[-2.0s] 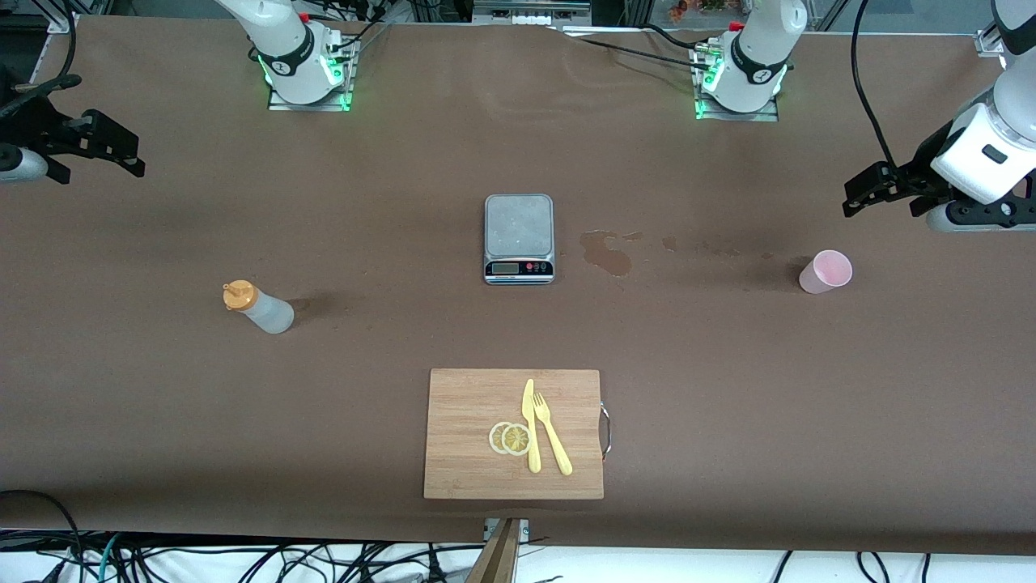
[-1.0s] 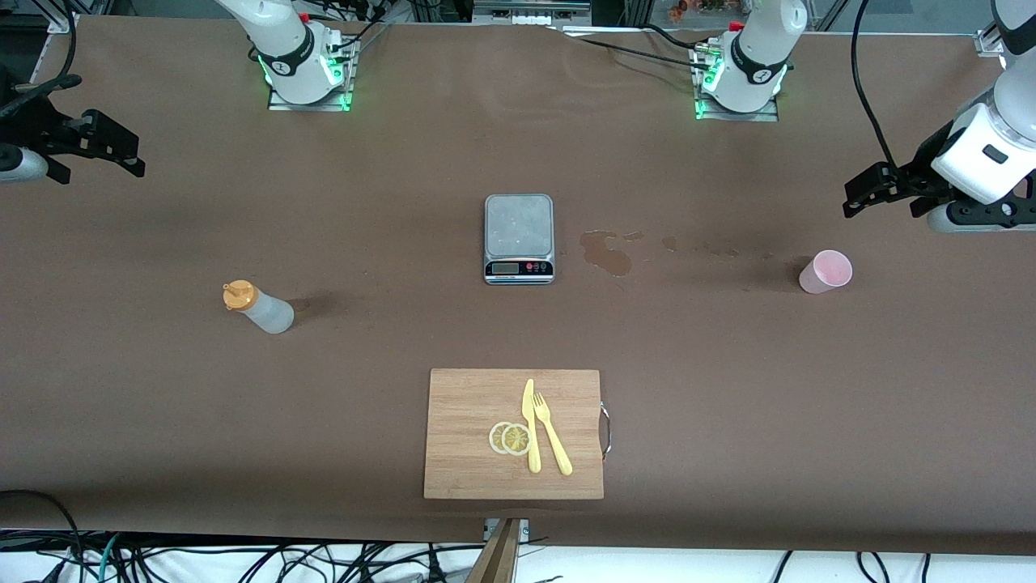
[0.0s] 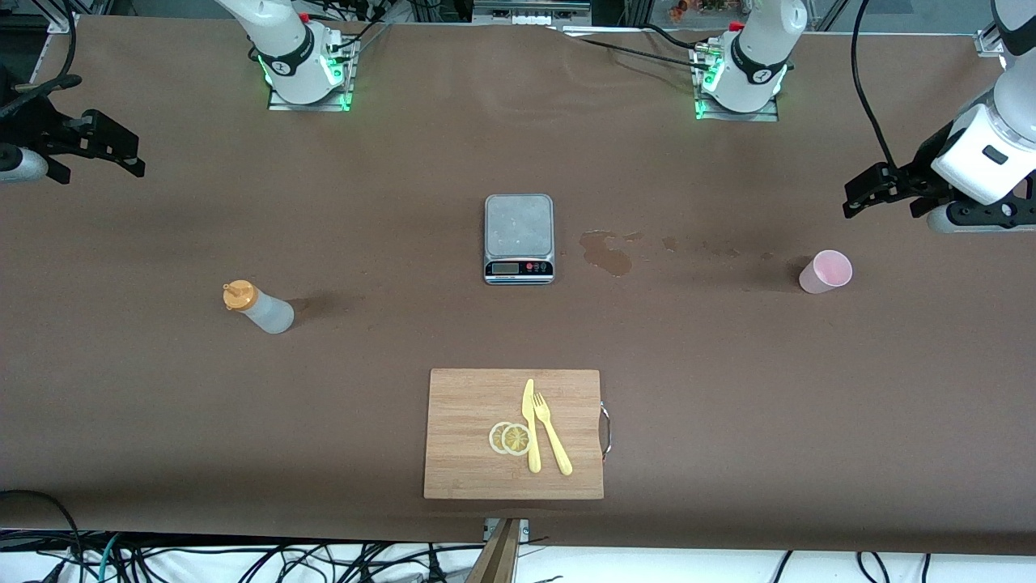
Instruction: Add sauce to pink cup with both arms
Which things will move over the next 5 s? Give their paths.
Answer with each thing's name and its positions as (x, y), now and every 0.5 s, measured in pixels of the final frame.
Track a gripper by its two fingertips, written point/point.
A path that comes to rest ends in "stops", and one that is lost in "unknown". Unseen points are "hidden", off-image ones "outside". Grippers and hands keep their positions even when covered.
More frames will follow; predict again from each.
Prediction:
pink cup: (826, 272) (826, 272) (826, 272) (826, 272) (826, 272) (812, 273) (751, 266) (656, 251) (562, 236) (531, 227) (528, 224)
robot's left gripper: (848, 211)/(910, 210) (899, 228)/(955, 218) (886, 259)/(931, 252) (844, 272)/(885, 270) (837, 268)/(854, 267) (841, 272)/(842, 273) (758, 266)/(759, 266) (641, 241)/(643, 241) (567, 227)/(568, 227) (545, 219)/(546, 219) (531, 219)/(550, 215)
robot's right gripper: (70, 177)/(139, 172) (70, 177)/(139, 172) (70, 177)/(139, 172) (69, 177)/(138, 172) (68, 177)/(137, 172) (63, 177)/(132, 172) (50, 176)/(119, 173) (82, 179)/(147, 160) (105, 223)/(150, 182) (123, 257)/(147, 206) (138, 279)/(149, 228)

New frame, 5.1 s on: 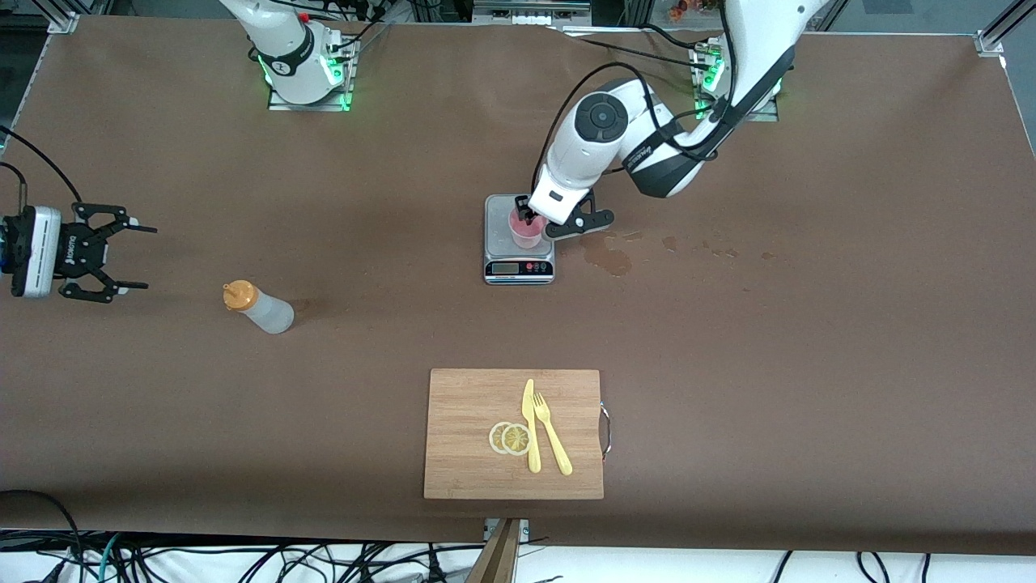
sauce bottle with orange cap: (261, 308) (261, 308) (261, 308) (261, 308) (261, 311) (263, 318) (265, 323) (277, 310) (313, 287) (364, 252) (398, 217)
robot's left gripper: (529, 219)/(553, 214) (548, 214)/(591, 190) (659, 288)/(695, 250) (678, 296)/(716, 259) (752, 255)/(801, 228) (797, 214)/(855, 203) (780, 203)/(842, 199) (820, 195)/(883, 194) (840, 203)/(904, 199) stops
robot's right gripper: (145, 283)/(154, 232) (178, 294)/(181, 246) (213, 303)/(215, 257) (237, 319)/(241, 276) (253, 328)/(258, 285) (272, 324)/(275, 296) (275, 334)/(277, 316) (280, 326)/(283, 307) (315, 299)/(318, 280) (366, 263)/(371, 244) (397, 224)/(403, 207)

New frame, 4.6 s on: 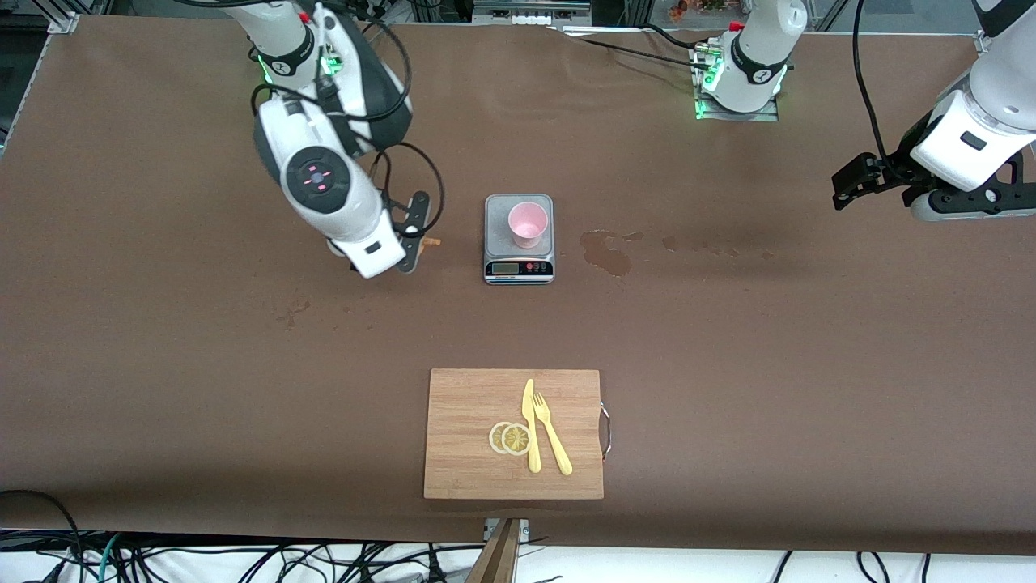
sauce bottle with orange cap: (377, 243) (405, 207) (424, 197) (440, 195) (451, 201) (453, 207) (452, 207) (452, 205) (452, 203) (448, 198) (455, 191)
robot's right gripper: (376, 251)/(381, 233) (402, 216)/(408, 199) (420, 208)/(426, 191) (434, 202)/(440, 185) (444, 210)/(451, 194) (443, 215)/(449, 200) (442, 216)/(448, 201) (444, 215)/(449, 200) (444, 212)/(450, 197) (439, 209)/(445, 194) (448, 196)/(454, 182)

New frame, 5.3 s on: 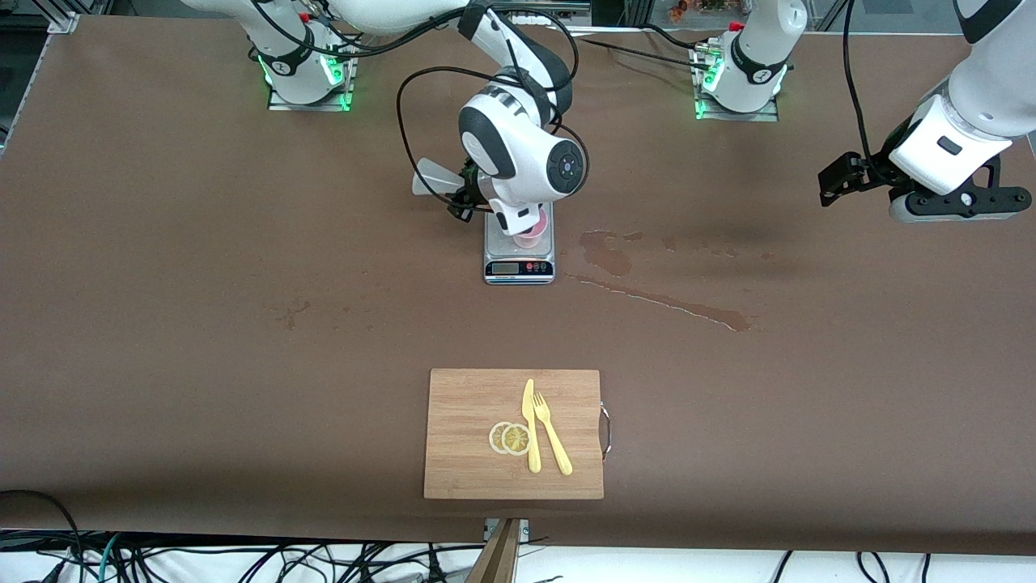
sauce bottle with orange cap: (458, 189) (451, 200) (453, 204) (428, 207) (340, 247) (255, 271) (235, 284) (246, 293) (256, 295) stops
robot's right gripper: (448, 198)/(453, 183) (440, 208)/(446, 194) (443, 213)/(449, 199) (424, 220)/(431, 205) (340, 249)/(348, 232) (257, 278)/(260, 259) (247, 297)/(248, 280) (259, 300)/(260, 285) (270, 303)/(271, 286) (259, 317)/(263, 275) (191, 305)/(196, 261)

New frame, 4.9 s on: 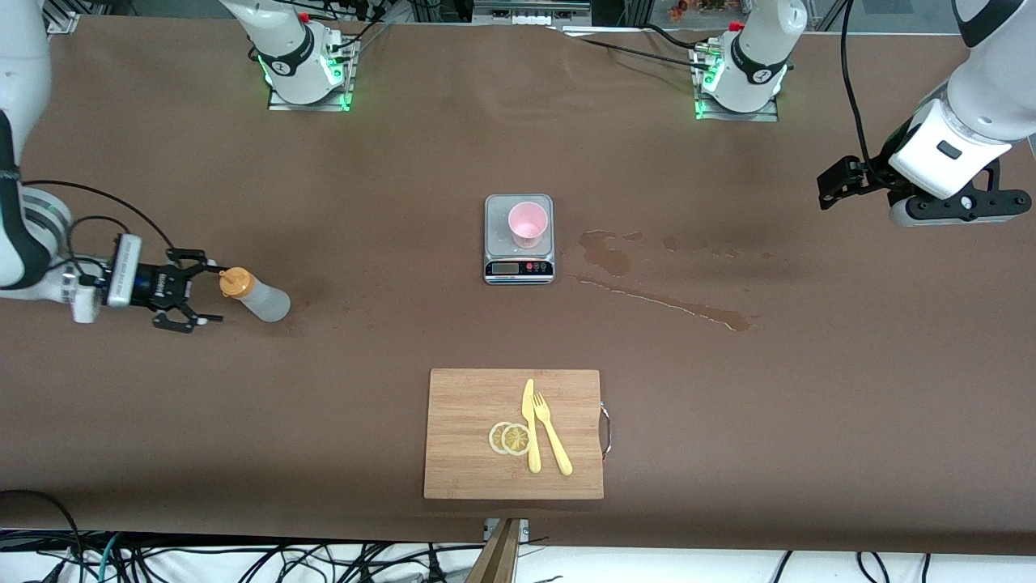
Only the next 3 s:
robot's right gripper: (219, 315)/(226, 271) (101, 269)/(116, 218) (39, 221)/(84, 175) (45, 187)/(109, 164) (65, 150)/(131, 141) stops

